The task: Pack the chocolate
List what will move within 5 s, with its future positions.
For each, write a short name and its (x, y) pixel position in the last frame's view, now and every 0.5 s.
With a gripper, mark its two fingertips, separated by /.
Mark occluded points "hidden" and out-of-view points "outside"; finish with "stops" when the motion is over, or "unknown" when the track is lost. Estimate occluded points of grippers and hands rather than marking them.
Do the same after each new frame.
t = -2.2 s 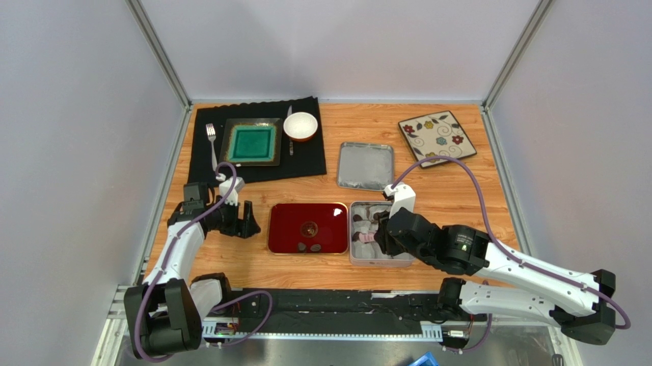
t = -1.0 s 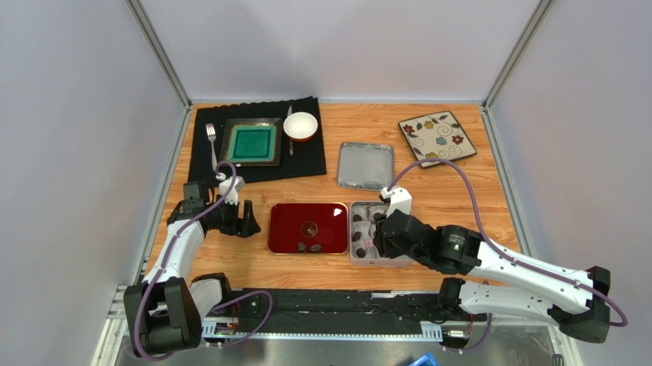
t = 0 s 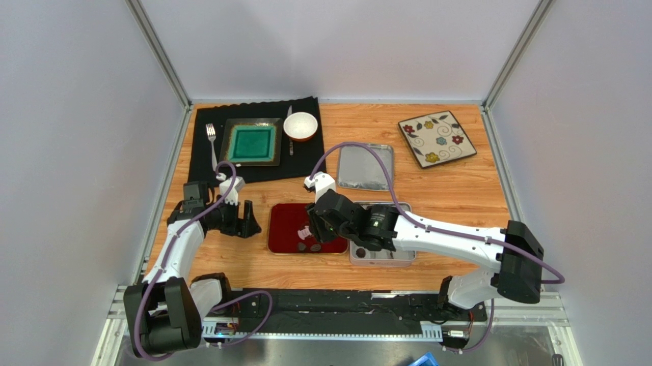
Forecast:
pink-tipped tongs: (314, 227) (307, 232) (310, 237) (310, 239) (319, 227) (358, 225) (400, 239) (396, 242) (393, 242) (391, 238) (369, 231)
dark chocolate piece: (302, 247) (302, 247) (301, 247) (300, 247) (307, 234) (342, 227) (384, 242) (382, 247) stops
robot's right gripper: (311, 230)/(318, 225) (302, 234)/(309, 229) (305, 238)/(313, 233) (306, 242)/(313, 238) (311, 236)/(316, 232) (361, 224)/(367, 221) (398, 241)/(405, 240) (395, 244)/(402, 243) (391, 245)/(398, 244) (390, 244)/(399, 243) (368, 228)/(373, 226)

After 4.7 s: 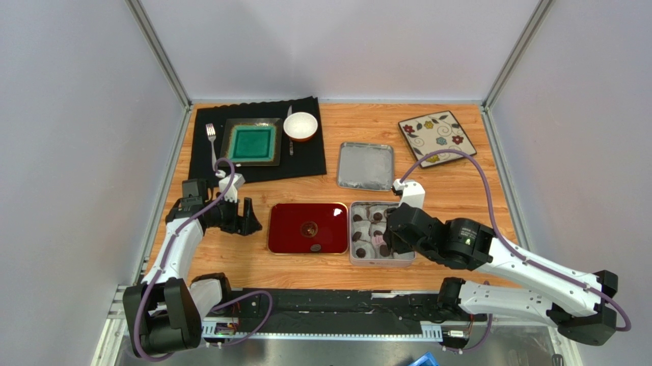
pink-tipped tongs: (390, 236) (349, 227) (320, 230) (317, 233) (323, 227) (330, 216) (332, 213) (332, 211) (333, 212) (331, 210) (307, 195)
robot's left gripper: (244, 222)/(261, 226) (244, 222)/(261, 226) (244, 221)/(261, 225) (244, 221)/(261, 225) (244, 221)/(261, 225) (244, 221)/(261, 225) (244, 221)/(261, 225) (245, 221)/(262, 225) (244, 219)/(262, 224) (248, 217)/(265, 222) (267, 195)/(270, 207)
robot's right gripper: (385, 237)/(391, 236) (344, 228)/(351, 226) (317, 232)/(325, 229) (314, 234)/(324, 229) (317, 235)/(324, 232) (320, 233)/(330, 228) (320, 193)/(327, 190) (338, 190)/(344, 189) (337, 201)/(340, 200) (336, 200)/(336, 200) (314, 183)/(314, 183)

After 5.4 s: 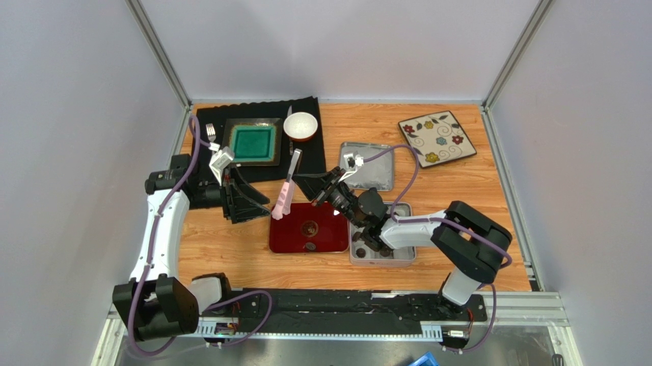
pink-tipped tongs: (287, 185) (282, 180) (283, 185) (275, 176) (275, 178) (282, 186) (294, 215) (296, 228) stops
robot's left gripper: (270, 200)/(271, 211) (271, 202)/(271, 213) (270, 204)/(271, 215) (271, 208)/(272, 218) (271, 211)/(272, 214) (272, 213)/(272, 213) (279, 246)/(279, 246) stops
robot's right gripper: (293, 175)/(293, 175) (286, 171)/(286, 171) (287, 175)/(287, 175) (278, 164)/(278, 164) (278, 173)/(278, 173) (301, 180)/(303, 175) (313, 177)/(316, 146) (310, 233)/(306, 207) (293, 247)/(292, 220) (292, 240)/(295, 211) (297, 249)/(300, 222)

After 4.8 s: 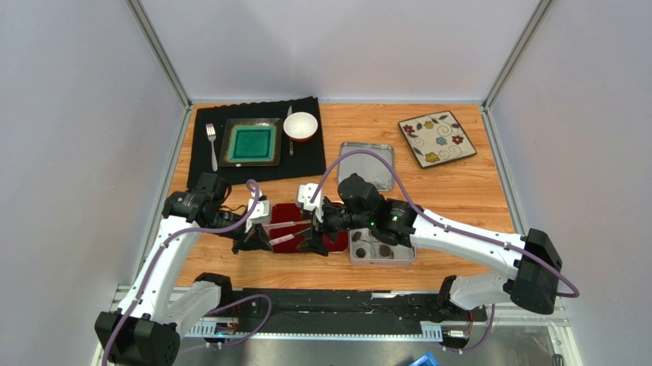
pink-tipped tongs: (295, 230) (295, 228) (295, 228) (295, 229) (295, 230) (295, 232) (297, 232) (319, 226) (331, 233) (332, 237) (328, 238)
robot's left gripper: (274, 248)/(274, 248) (274, 246)/(274, 246) (273, 247)/(273, 247) (272, 248)/(272, 248) (273, 248)/(273, 248) (272, 248)/(272, 248) (272, 236)/(273, 244) (266, 212)/(273, 228) (258, 212)/(269, 220) (257, 221)/(268, 228) (257, 224)/(268, 231)
robot's right gripper: (297, 248)/(300, 219) (292, 245)/(296, 219) (289, 243)/(293, 220) (292, 246)/(296, 225) (292, 240)/(295, 226) (292, 239)/(294, 230) (298, 239)/(299, 233) (323, 229)/(325, 224) (333, 236)/(337, 232) (330, 242)/(334, 239) (328, 242)/(332, 238)

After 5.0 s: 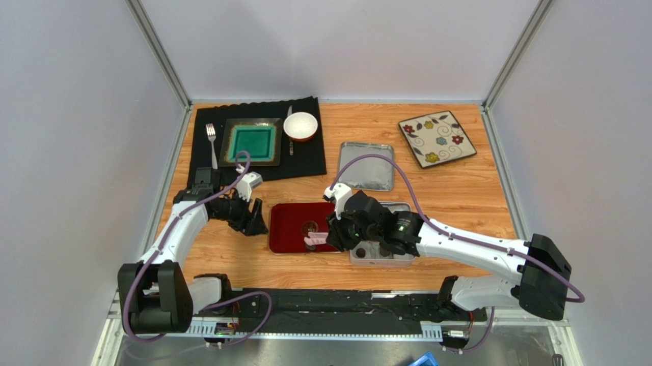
pink-tipped tongs: (328, 238) (327, 238) (327, 239) (327, 240) (335, 234) (382, 226) (419, 248) (415, 250) (415, 249) (426, 237) (413, 203)
dark oval chocolate piece: (310, 246) (310, 245) (310, 245) (310, 242) (317, 233) (366, 219) (403, 245) (400, 250) stops
robot's right gripper: (327, 242)/(332, 238) (325, 245)/(331, 239) (325, 243)/(331, 238) (324, 246)/(330, 241) (332, 238)/(336, 234) (389, 229)/(395, 228) (416, 252)/(422, 252) (412, 255)/(418, 255) (411, 250)/(420, 251) (422, 245)/(425, 246) (431, 205)/(434, 206)

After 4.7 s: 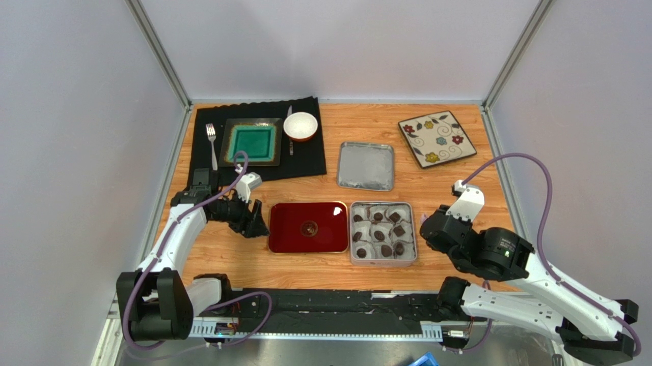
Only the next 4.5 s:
pink-tipped tongs: (435, 229) (397, 183) (320, 196) (300, 207) (284, 210) (287, 216) stops
robot's left gripper: (258, 224)/(270, 232) (257, 223)/(269, 231) (248, 213)/(259, 218) (248, 215)/(258, 219) (235, 203)/(247, 206) stops
robot's right gripper: (431, 229)/(434, 230) (398, 192)/(402, 192) (318, 190)/(321, 189) (299, 205)/(302, 204) (275, 208)/(278, 207) (284, 214)/(287, 212) (283, 234)/(307, 221) (316, 169)/(332, 167) (329, 164)/(335, 163) (337, 167)/(344, 166)

